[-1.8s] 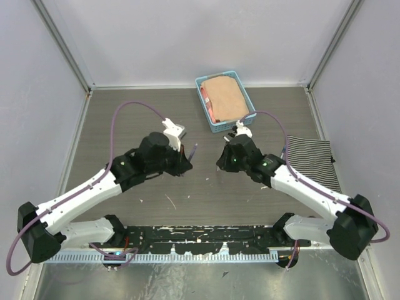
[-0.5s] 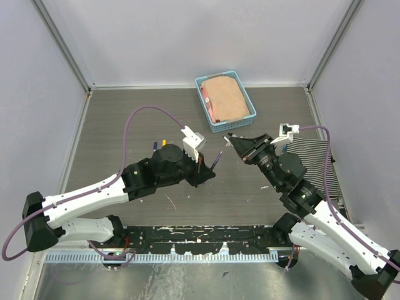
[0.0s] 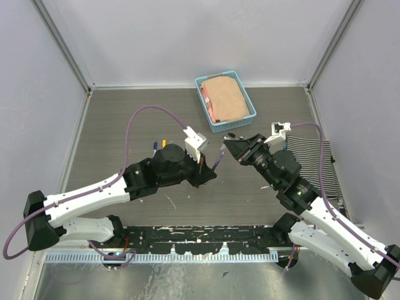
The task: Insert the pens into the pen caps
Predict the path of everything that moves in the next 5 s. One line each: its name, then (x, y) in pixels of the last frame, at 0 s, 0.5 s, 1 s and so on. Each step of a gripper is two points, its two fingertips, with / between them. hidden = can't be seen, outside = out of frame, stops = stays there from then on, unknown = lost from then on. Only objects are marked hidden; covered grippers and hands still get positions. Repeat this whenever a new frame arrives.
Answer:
clear pen cap: (224, 146) (224, 146) (224, 148) (223, 150) (222, 151) (222, 149) (223, 145) (222, 146) (221, 147) (222, 148) (220, 155)
robot's right gripper: (225, 141)/(227, 141) (226, 141)/(228, 142) (225, 143)/(227, 144) (224, 145)/(226, 145) (222, 146)/(224, 147) (220, 148)/(228, 149) (229, 134)/(240, 138) (220, 136)/(229, 139) (220, 138)/(224, 139) (222, 141)/(224, 141) (219, 145)/(221, 145)

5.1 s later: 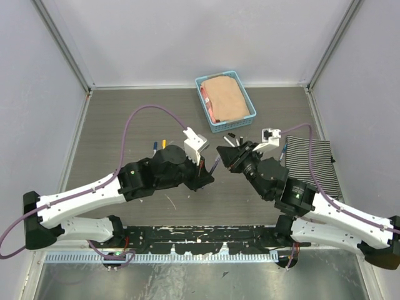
purple pen: (211, 172) (203, 176) (196, 181) (189, 186) (188, 186) (197, 170) (197, 166) (193, 158) (188, 157) (182, 156) (176, 157)
clear pen cap: (219, 157) (212, 162) (206, 167) (200, 172) (198, 172) (205, 153) (205, 145) (198, 139) (193, 139) (184, 140) hidden
robot's left gripper: (213, 176)/(213, 176) (197, 189)/(197, 189) (196, 188)/(196, 188) (192, 188)/(192, 188) (190, 188)/(190, 188) (200, 172)/(200, 172) (201, 167)/(201, 167) (197, 164)/(197, 164) (191, 163)/(191, 163) (182, 161)/(182, 161) (173, 164)/(173, 164)
robot's right gripper: (216, 150)/(219, 150) (205, 167)/(208, 167) (203, 165)/(206, 166) (198, 165)/(200, 166) (197, 166)/(199, 166) (202, 146)/(205, 146) (198, 150)/(206, 149) (204, 152)/(216, 150) (219, 137)/(230, 138) (227, 147)/(236, 151) (231, 154)/(240, 158)

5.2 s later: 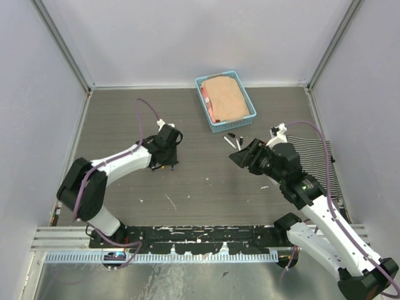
light blue pen: hidden hidden hidden hidden hidden hidden (282, 154) hidden hidden (281, 153) (275, 148)
robot's left gripper: (174, 162)/(174, 162) (173, 160)/(173, 160) (171, 160)/(174, 160) (169, 160)/(176, 160) (168, 141)/(177, 142) (162, 137)/(172, 139) (156, 140)/(166, 143) (155, 141)/(165, 144) (154, 140)/(164, 143) (155, 141)/(165, 143) (159, 142)/(168, 144)
robot's right gripper: (231, 155)/(241, 160) (231, 157)/(241, 161) (231, 157)/(241, 162) (231, 158)/(241, 162) (238, 156)/(251, 160) (251, 155)/(262, 159) (274, 155)/(283, 161) (276, 160)/(283, 165) (277, 159)/(282, 163) (279, 158)/(280, 159) (273, 151)/(275, 152)

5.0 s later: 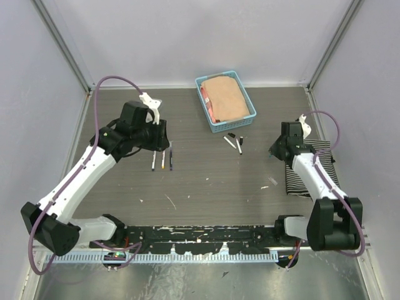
light blue pen: (275, 148) (244, 146) (213, 153) (203, 151) (201, 148) (202, 148) (202, 148) (203, 146) (200, 145) (191, 143) (182, 141)
robot's left gripper: (159, 142)/(169, 144) (173, 142)/(182, 142) (193, 145)/(201, 146) (200, 148)/(206, 149) (205, 150)/(205, 150) (205, 149)/(205, 149) (204, 149)/(204, 149) (202, 149)/(207, 149) (205, 149)/(207, 149) (206, 151)/(206, 151) (192, 146)/(192, 146)
robot's right gripper: (272, 151)/(274, 152) (241, 152)/(242, 153) (209, 162)/(211, 162) (200, 157)/(202, 157) (198, 157)/(202, 158) (196, 160)/(200, 160) (195, 162)/(197, 162) (196, 161)/(198, 161) (195, 160)/(197, 160) (196, 159)/(201, 160) (216, 164)/(229, 163)

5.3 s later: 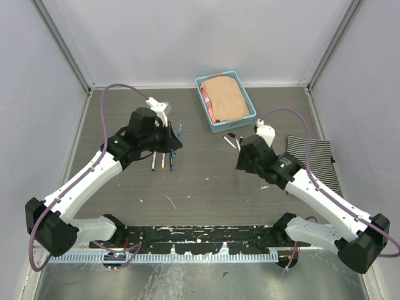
light blue pen: (177, 139) (170, 143) (164, 145) (164, 145) (164, 145) (164, 145) (164, 145) (161, 143) (157, 140) (153, 137) (152, 137)
clear pen cap: hidden (273, 181) (273, 181) (272, 181) (270, 183) (267, 185) (264, 185) hidden hidden hidden hidden
robot's left gripper: (180, 145)/(180, 145) (169, 148)/(169, 148) (166, 149)/(166, 149) (166, 149)/(166, 149) (165, 149)/(165, 149) (166, 149)/(166, 149) (165, 149)/(165, 149) (166, 149)/(166, 149) (159, 144)/(159, 144) (154, 141)/(154, 141) (154, 140)/(154, 140)
robot's right gripper: (239, 162)/(253, 164) (262, 167)/(279, 175) (261, 169)/(277, 176) (260, 171)/(276, 179) (258, 173)/(273, 182) (257, 179)/(270, 186) (260, 182)/(268, 186) (257, 185)/(260, 186) (220, 184)/(223, 184) (202, 190)/(208, 187) (206, 193)/(213, 189)

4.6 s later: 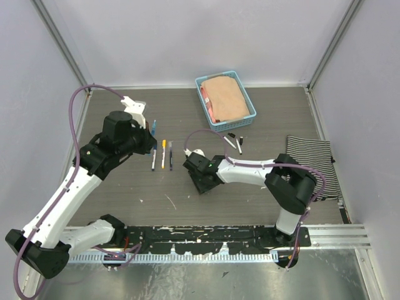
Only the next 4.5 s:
robot's right gripper: (202, 191)/(209, 187) (207, 193)/(214, 189) (211, 190)/(217, 187) (207, 183)/(213, 180) (205, 178)/(211, 176) (202, 173)/(212, 173) (194, 181)/(204, 181) (196, 182)/(203, 182) (197, 182)/(202, 182) (203, 183)/(207, 183)

